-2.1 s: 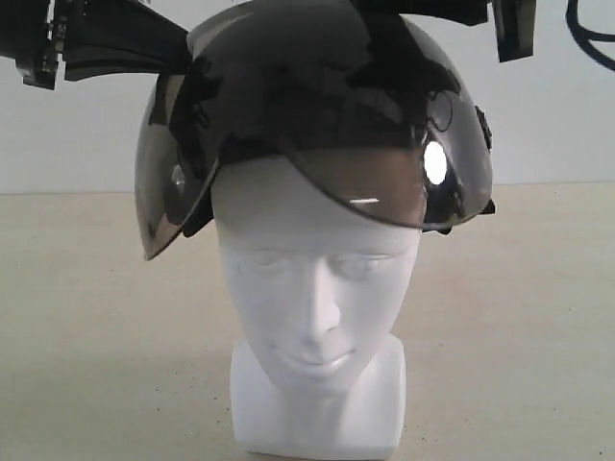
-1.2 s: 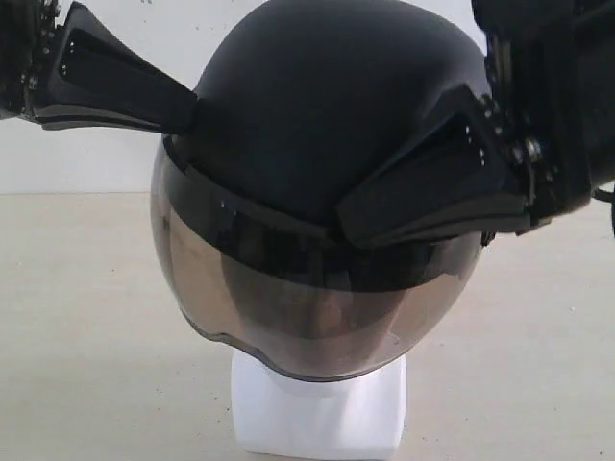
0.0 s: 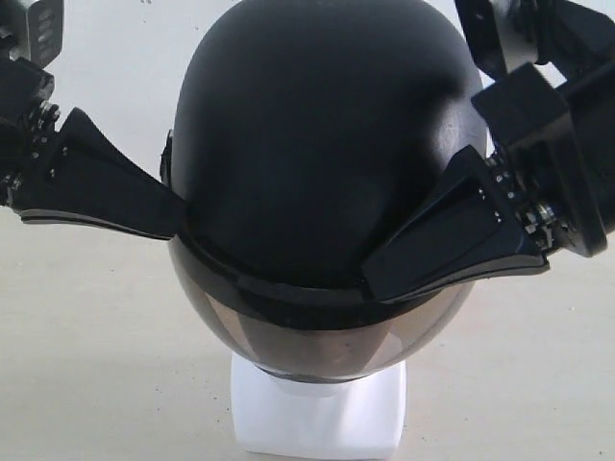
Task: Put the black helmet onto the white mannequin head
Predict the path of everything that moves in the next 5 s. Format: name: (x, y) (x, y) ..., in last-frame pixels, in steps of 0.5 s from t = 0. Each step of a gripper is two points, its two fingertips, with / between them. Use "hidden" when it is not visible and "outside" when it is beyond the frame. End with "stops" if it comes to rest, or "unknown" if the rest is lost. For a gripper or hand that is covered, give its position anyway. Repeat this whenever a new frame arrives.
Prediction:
robot's left gripper: (126, 195)/(128, 193) (123, 180)/(125, 179) (103, 99)/(105, 97) (70, 89)/(72, 87) outside outside outside outside outside outside outside
robot's right gripper: (385, 279)/(385, 279) (408, 230)/(408, 230) (435, 163)/(436, 163) (477, 100)/(477, 100) (504, 95)/(504, 95) outside outside stops

